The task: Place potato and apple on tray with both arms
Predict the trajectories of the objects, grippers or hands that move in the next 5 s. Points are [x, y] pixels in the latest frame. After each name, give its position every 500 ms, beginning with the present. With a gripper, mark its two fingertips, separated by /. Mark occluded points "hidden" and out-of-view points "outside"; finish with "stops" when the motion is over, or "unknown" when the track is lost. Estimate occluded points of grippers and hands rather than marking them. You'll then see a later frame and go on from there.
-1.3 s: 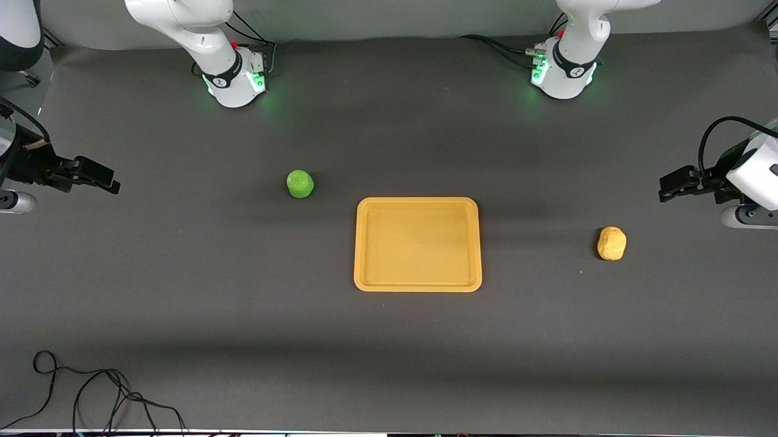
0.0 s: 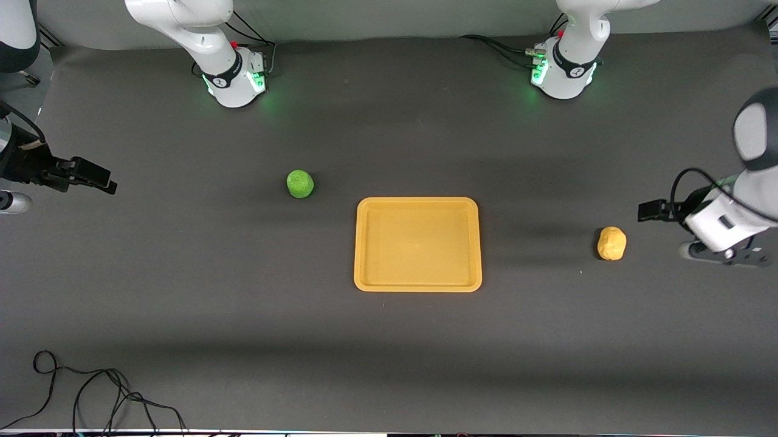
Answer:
yellow potato: [611, 243] [611, 243] [611, 243] [610, 243] [597, 241] hidden hidden hidden hidden [462, 237] [462, 237]
robot's left gripper: [642, 217]/[685, 222] [615, 240]/[649, 248] [598, 243]/[627, 251] [603, 238]/[621, 243] [601, 236]/[619, 239] [486, 226]/[505, 225] [448, 232]/[465, 230] [452, 235]/[469, 233] [450, 237]/[481, 234] [481, 229]/[520, 223] [579, 182]/[628, 176]
robot's right gripper: [70, 188]/[113, 190] [70, 186]/[114, 188] [66, 185]/[109, 187] [66, 185]/[109, 187] [66, 185]/[109, 187] [66, 185]/[109, 187] [66, 185]/[109, 187] [68, 185]/[111, 187] [145, 174]/[190, 176] [232, 137]/[273, 138] [252, 147]/[288, 146]

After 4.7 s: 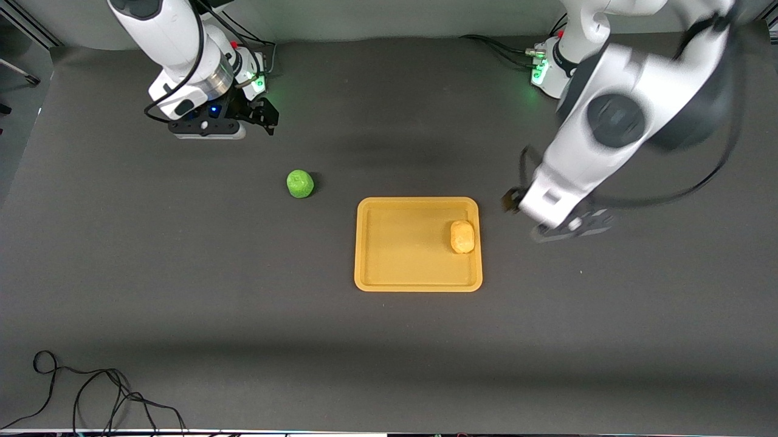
green apple: [300, 183] [300, 183] [300, 183] [300, 184] [297, 187] [306, 193] [328, 204] [366, 221] [404, 237] [415, 242] [415, 242]
robot's left gripper: [516, 209]/[559, 201] [608, 187]/[658, 184] [657, 193]/[708, 194] [659, 191]/[708, 194] [658, 195]/[706, 198] [661, 201]/[711, 205] [665, 208]/[715, 214] [666, 208]/[716, 214] [679, 185]/[735, 191] [689, 170]/[747, 176] [676, 184]/[731, 189]
robot's right gripper: [231, 131]/[270, 132] [263, 161]/[297, 160] [284, 191]/[314, 191] [291, 186]/[318, 186] [282, 188]/[306, 189] [260, 180]/[291, 181] [358, 201]/[388, 206] [397, 231]/[423, 236] [402, 240]/[425, 245] [399, 233]/[433, 239] [351, 192]/[394, 201]

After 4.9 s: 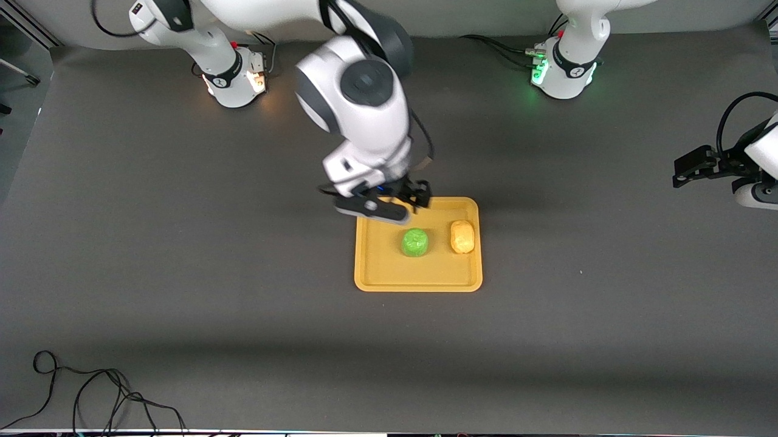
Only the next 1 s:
robot's right gripper: [374, 201]/[415, 210] [251, 194]/[296, 201] [110, 188]/[154, 188]

